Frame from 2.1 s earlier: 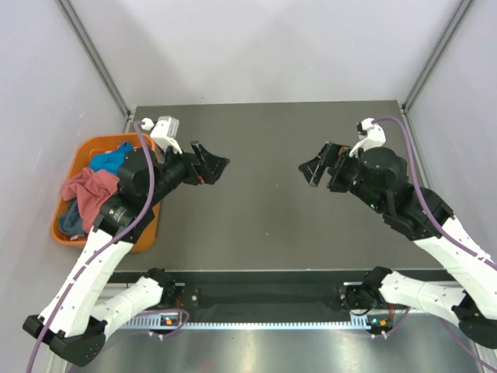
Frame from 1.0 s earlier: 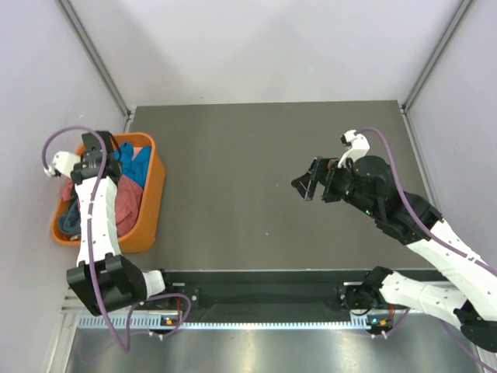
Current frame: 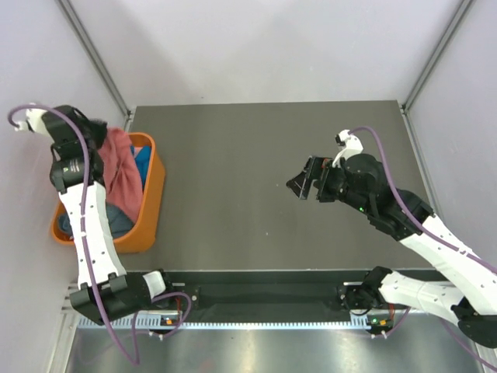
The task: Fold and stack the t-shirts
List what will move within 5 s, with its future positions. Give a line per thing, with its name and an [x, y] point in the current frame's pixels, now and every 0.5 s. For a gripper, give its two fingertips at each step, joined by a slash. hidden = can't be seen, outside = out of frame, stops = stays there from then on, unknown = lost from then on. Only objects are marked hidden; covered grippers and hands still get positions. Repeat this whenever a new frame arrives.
salmon pink t-shirt: [118, 173] [164, 90] [266, 155] [276, 205] [274, 205] [275, 204] [282, 180] [291, 139] [283, 174] [282, 202] [281, 203]
robot's left gripper: [100, 121]/[100, 121] [122, 10]/[122, 10] [268, 153]/[268, 153] [230, 202]/[242, 200] [221, 224]/[235, 222] [212, 236]/[226, 234] [224, 167]/[224, 167] [203, 111]/[203, 111] [193, 112]/[193, 112] [228, 138]/[229, 138] [222, 173]/[232, 174]
robot's right gripper: [288, 182]/[313, 182] [292, 180]/[318, 180] [303, 184]/[331, 187] [315, 192]/[339, 200] [319, 193]/[334, 199] [315, 194]/[325, 197] [341, 143]/[341, 143] [404, 118]/[404, 118] [418, 126]/[418, 126] [368, 169]/[368, 169] [362, 170]/[362, 170]

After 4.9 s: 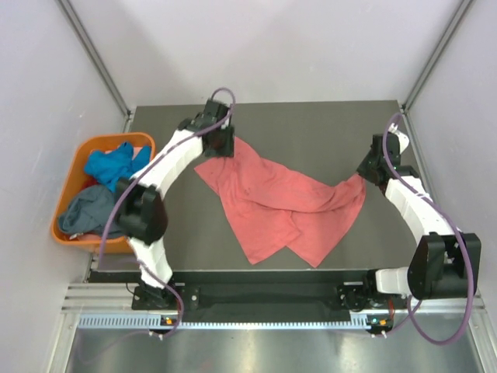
salmon pink t-shirt: [281, 203] [281, 203] [281, 203] [287, 202] [291, 200] [286, 199] stops
robot's left gripper: [221, 157]/[232, 157] [235, 245]/[246, 245] [246, 260]/[256, 259] [249, 251]/[249, 251] [202, 177]/[202, 177] [194, 184]/[194, 184] [192, 189]/[192, 189] [193, 179]/[193, 179] [198, 181]/[198, 181] [204, 185]/[204, 185] [205, 187]/[205, 187]
robot's right gripper: [363, 170]/[363, 170] [361, 171]/[361, 171] [360, 172]/[360, 172] [359, 177]/[359, 177] [364, 190]/[366, 191] [360, 205]/[366, 210] [355, 206]/[357, 207] [357, 174]/[357, 174] [352, 171]/[358, 174] [368, 188]/[373, 193] [363, 192]/[367, 197]

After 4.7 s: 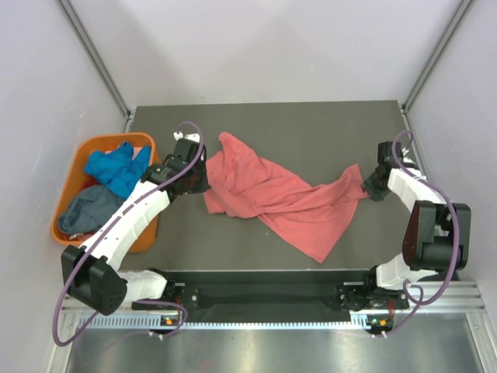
salmon pink t-shirt: [283, 198] [283, 198] [287, 196] [306, 186] [299, 184] [283, 211] [283, 143] [285, 146] [286, 184] [287, 209] [287, 199]
robot's left gripper: [205, 186]/[205, 186] [205, 188]/[205, 188] [206, 188]/[206, 188] [199, 124]/[199, 124] [145, 132]/[145, 132] [182, 126]/[182, 126] [178, 47]/[178, 47] [73, 61]/[73, 61] [64, 51]/[64, 51] [203, 93]/[203, 93] [211, 100]/[211, 100]
robot's right gripper: [366, 192]/[371, 197] [361, 194]/[365, 199] [364, 196]/[364, 196] [397, 137]/[397, 137] [467, 151]/[467, 151] [412, 131]/[412, 131] [409, 58]/[409, 58] [475, 84]/[475, 84] [486, 96]/[486, 96] [390, 133]/[390, 133] [364, 120]/[364, 120]

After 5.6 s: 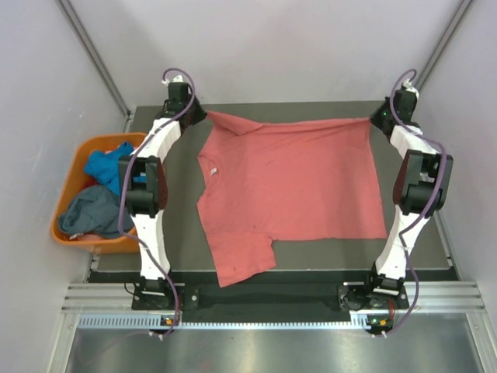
salmon pink t-shirt: [286, 187] [286, 191] [286, 197] [286, 200] stops
robot's left gripper: [206, 114]/[206, 114] [202, 127]/[202, 127] [203, 155]/[203, 155] [206, 181]/[206, 181] [208, 189]/[208, 189] [211, 192]/[211, 192] [221, 195]/[221, 195] [225, 189]/[225, 189] [230, 191]/[230, 191] [218, 169]/[224, 165] [208, 150]/[211, 148]
robot's right gripper: [371, 118]/[371, 118] [369, 135]/[369, 135] [369, 149]/[369, 149] [370, 155]/[370, 155] [373, 159]/[373, 159] [372, 160]/[372, 160] [373, 155]/[373, 155] [372, 154]/[372, 154] [372, 155]/[372, 155] [371, 153]/[378, 157] [290, 158]/[297, 160]

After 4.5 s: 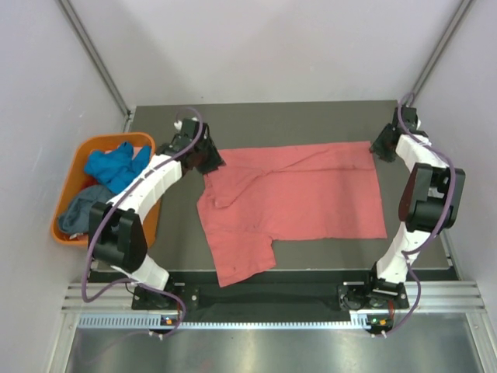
robot's left gripper: [218, 168]/[224, 165] [208, 150]/[211, 148] [204, 155]/[206, 155] [200, 150]/[204, 149] [208, 162]/[211, 161] [204, 157]/[208, 156] [198, 160]/[203, 159] [198, 180]/[202, 179] [197, 176]/[201, 175] [202, 173]/[202, 173] [203, 167]/[203, 167]
robot's right gripper: [371, 153]/[378, 157] [290, 158]/[297, 161] [257, 178]/[261, 180] [251, 179]/[255, 180] [238, 176]/[240, 177] [243, 184]/[245, 184] [249, 173]/[252, 174] [254, 175]/[257, 176] [258, 172]/[260, 173] stops

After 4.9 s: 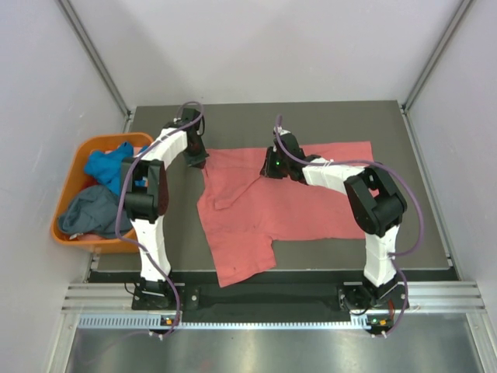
robot's left gripper: [203, 168]/[203, 168] [204, 171]/[204, 171] [198, 163]/[198, 163] [193, 152]/[193, 152] [195, 157]/[197, 157] [196, 165]/[198, 165] [196, 165]/[199, 165] [196, 161]/[199, 160] [200, 164]/[200, 164] [198, 158]/[198, 158] [194, 150]/[194, 150]
robot's right gripper: [261, 173]/[263, 174] [262, 173]/[265, 173] [265, 171]/[268, 171] [272, 172]/[275, 173] [272, 171]/[275, 172] [273, 169]/[276, 169] [273, 170]/[276, 171] [274, 171]/[276, 171] [273, 172]/[275, 172] [244, 222]/[247, 221] [256, 237]/[258, 236]

